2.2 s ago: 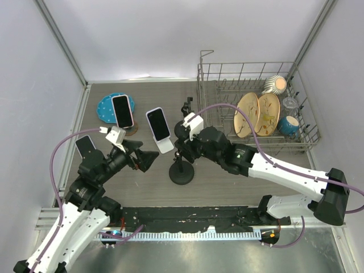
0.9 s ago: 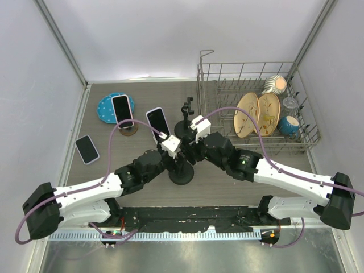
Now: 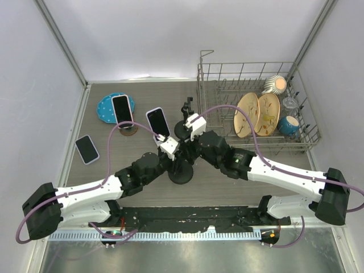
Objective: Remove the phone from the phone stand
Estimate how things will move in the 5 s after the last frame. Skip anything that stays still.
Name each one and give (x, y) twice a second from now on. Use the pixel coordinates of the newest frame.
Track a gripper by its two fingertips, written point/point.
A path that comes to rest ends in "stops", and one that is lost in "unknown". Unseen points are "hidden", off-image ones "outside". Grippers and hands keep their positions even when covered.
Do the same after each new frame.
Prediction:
robot's right gripper: (183, 142)/(189, 138) (184, 143)/(186, 141) (183, 145)/(186, 143) (188, 148)/(190, 146) (188, 148)/(191, 146) (186, 143)/(193, 139) (189, 145)/(203, 138) (181, 152)/(193, 143) (179, 149)/(189, 142) (181, 149)/(185, 146) (181, 149)/(185, 146)

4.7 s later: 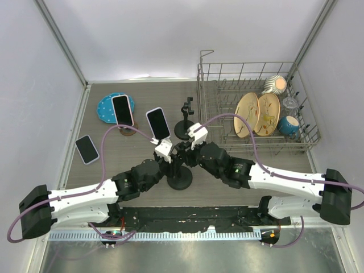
robot's left gripper: (177, 156)/(182, 159) (171, 156)/(183, 164) (172, 150)/(183, 158) (181, 153)/(185, 158) (180, 154)/(185, 158) (181, 155)/(185, 158) (180, 154)/(184, 157) (181, 156)/(185, 159) (180, 155)/(185, 158) (180, 156)/(184, 159) (178, 158)/(183, 161)
robot's right gripper: (181, 149)/(185, 146) (182, 148)/(186, 146) (181, 148)/(185, 146) (182, 149)/(186, 146) (181, 149)/(192, 142) (182, 146)/(190, 142) (183, 143)/(185, 142) (184, 147)/(187, 145) (187, 150)/(190, 148) (190, 149)/(193, 149) (190, 147)/(193, 147)

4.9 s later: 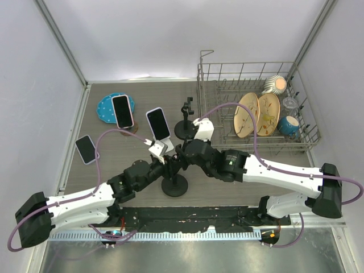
black phone: (184, 156) (198, 146) (188, 136) (216, 129) (225, 130) (230, 130) (231, 132) (227, 133) (221, 134) (210, 138) (205, 140)
black round-base clamp stand: (175, 175) (176, 175) (176, 174) (180, 157) (186, 139) (185, 123) (183, 118) stops
black round-base clamp stand: (186, 121) (186, 121) (186, 121) (186, 120) (186, 117) (188, 105) (188, 100) stops
robot's left gripper: (177, 158)/(182, 161) (177, 162)/(182, 165) (175, 160)/(180, 163) (181, 142)/(186, 145) (185, 123)/(191, 126) (188, 107)/(193, 109) (183, 105)/(190, 107) (176, 108)/(193, 117) (177, 121)/(195, 136) (197, 143)/(212, 163) (204, 143)/(212, 150)
robot's right gripper: (190, 147)/(193, 147) (196, 141)/(199, 141) (189, 131)/(192, 130) (221, 128)/(224, 128) (229, 130)/(232, 129) (233, 130)/(236, 129) (234, 132)/(236, 131) (230, 132)/(233, 131) (225, 132)/(228, 132) (214, 135)/(217, 135) (208, 137)/(211, 137)

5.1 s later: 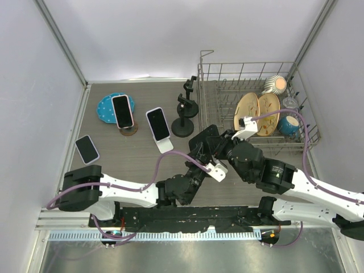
black phone: (204, 140) (201, 140) (180, 127) (138, 134) (118, 145) (107, 139) (105, 143) stops
robot's left gripper: (204, 143)/(211, 149) (204, 146)/(205, 147) (179, 133)/(180, 134) (135, 132)/(136, 132) (112, 146)/(113, 145) (103, 136)/(104, 136) (95, 144)/(105, 135) (93, 142)/(105, 131) (90, 146)/(105, 134) (92, 143)/(106, 131) (93, 141)/(108, 130)
robot's right gripper: (208, 138)/(211, 138) (209, 135)/(220, 137) (235, 127)/(251, 130) (236, 129)/(258, 130) (237, 135)/(259, 135) (242, 134)/(263, 134) (238, 135)/(260, 134) (236, 136)/(258, 135) stops

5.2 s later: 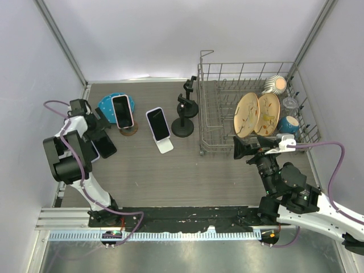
robot's left gripper: (95, 138)/(110, 127) (93, 140)/(109, 128) (107, 162)/(119, 146) (107, 156)/(117, 141) (105, 153)/(115, 138) (101, 138)/(115, 124) (112, 106)/(131, 100) (112, 109)/(130, 104) (112, 113)/(130, 107) (117, 112)/(131, 108) (121, 112)/(135, 108)
robot's right gripper: (235, 137)/(257, 135) (235, 137)/(257, 135) (234, 137)/(257, 135) (234, 137)/(256, 135) (234, 137)/(256, 135) (236, 136)/(259, 134) (258, 130)/(282, 129) (253, 137)/(277, 135) (246, 138)/(270, 134) stops

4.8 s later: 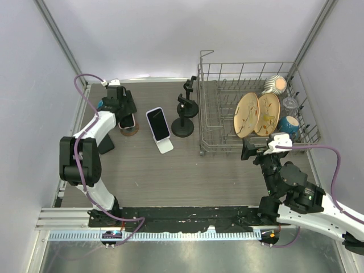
phone in pink case: (125, 112) (126, 113) (117, 125) (116, 168) (122, 177) (122, 175) (124, 172) (128, 169) stops
grey stand with wooden base: (128, 122) (132, 122) (132, 122) (132, 122) (132, 122) (132, 122) (132, 122) (132, 122) (132, 122) (135, 118) (151, 112)
robot's left gripper: (119, 113)/(133, 108) (121, 110)/(136, 105) (107, 123)/(121, 114) (109, 172)/(123, 161) (115, 179)/(128, 168) (115, 177)/(127, 167) (116, 173)/(130, 160) (122, 153)/(134, 139) (117, 137)/(124, 121) (128, 123)/(133, 110) (153, 113)/(159, 105)

